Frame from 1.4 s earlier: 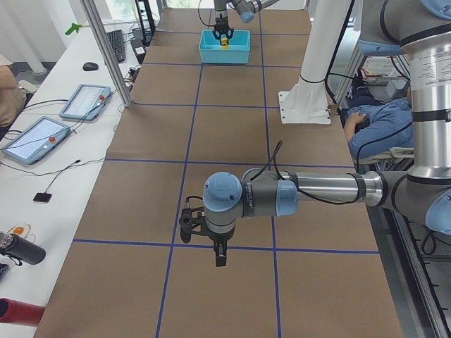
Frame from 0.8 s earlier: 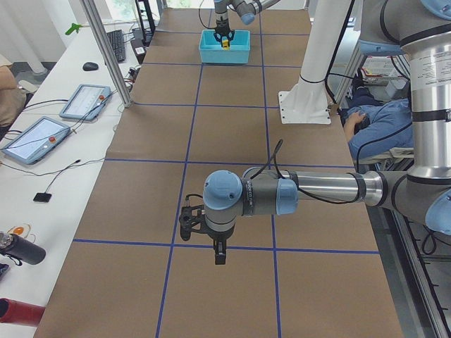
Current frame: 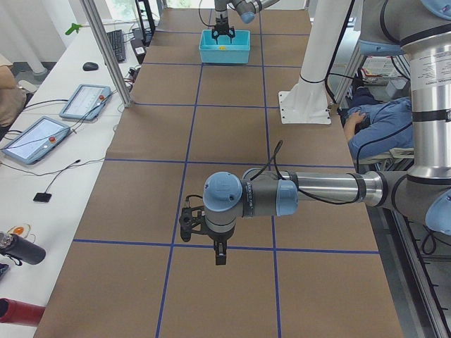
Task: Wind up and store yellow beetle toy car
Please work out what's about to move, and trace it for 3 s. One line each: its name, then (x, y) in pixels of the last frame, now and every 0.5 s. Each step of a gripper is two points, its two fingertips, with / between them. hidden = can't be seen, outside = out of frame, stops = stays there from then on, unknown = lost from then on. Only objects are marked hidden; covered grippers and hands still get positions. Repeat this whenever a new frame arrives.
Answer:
robot's right gripper: (231, 41)/(218, 42) (223, 28)/(211, 25) (210, 11)/(206, 4) (217, 3)/outside stops

